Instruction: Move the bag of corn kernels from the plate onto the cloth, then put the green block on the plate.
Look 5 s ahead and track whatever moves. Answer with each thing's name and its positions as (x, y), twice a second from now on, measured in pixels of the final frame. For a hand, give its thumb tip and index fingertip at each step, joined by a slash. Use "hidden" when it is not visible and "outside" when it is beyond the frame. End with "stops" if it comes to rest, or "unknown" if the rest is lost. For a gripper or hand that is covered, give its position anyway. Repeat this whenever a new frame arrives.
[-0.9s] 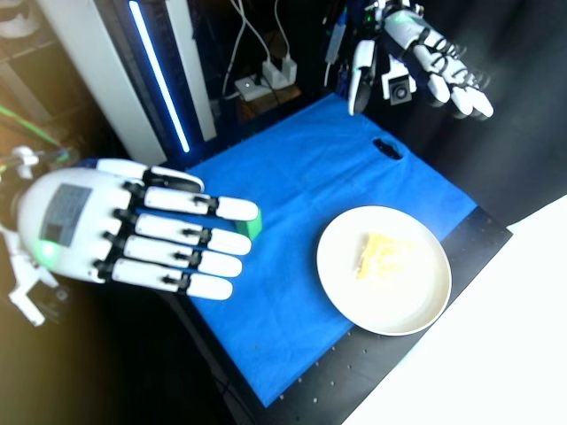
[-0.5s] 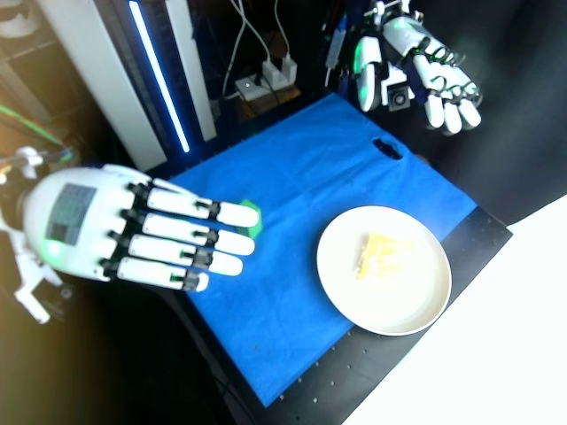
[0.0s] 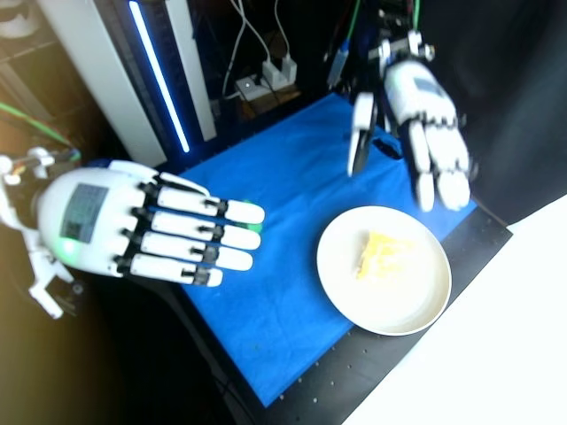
bag of yellow corn kernels: (384, 257) (384, 258) (383, 258) (379, 246) (369, 223) (349, 195) (335, 176) stops
left robot hand: (208, 195)/(263, 214) (209, 196)/(263, 215) (210, 198)/(264, 215) (210, 198)/(264, 216) (210, 198)/(264, 216) (211, 196)/(265, 213) (211, 192)/(268, 206) (219, 197)/(278, 206) (232, 211)/(285, 218) (233, 212)/(268, 220) (251, 205)/(286, 212)
right robot hand: (351, 174)/(426, 209) (356, 199)/(412, 235) (361, 224)/(397, 261) (363, 227)/(391, 260) (360, 211)/(387, 237) (344, 174)/(371, 201) (322, 139)/(362, 167) (314, 118)/(384, 139) (329, 114)/(405, 125) (333, 115)/(407, 128) (336, 117)/(407, 132)

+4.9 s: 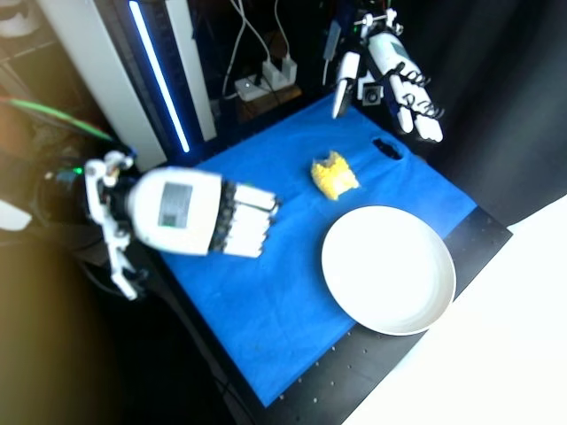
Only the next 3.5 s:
left robot hand: (237, 203)/(272, 210) (305, 214)/(342, 218) (351, 232)/(389, 237) (360, 250)/(400, 262) (360, 251)/(411, 274) (322, 220)/(430, 261) (279, 192)/(374, 214) (252, 174)/(341, 186)
right robot hand: (335, 117)/(408, 131) (338, 120)/(407, 134) (342, 120)/(409, 135) (343, 118)/(412, 135) (343, 120)/(411, 135) (345, 118)/(413, 133) (352, 116)/(420, 126) (356, 115)/(424, 121)

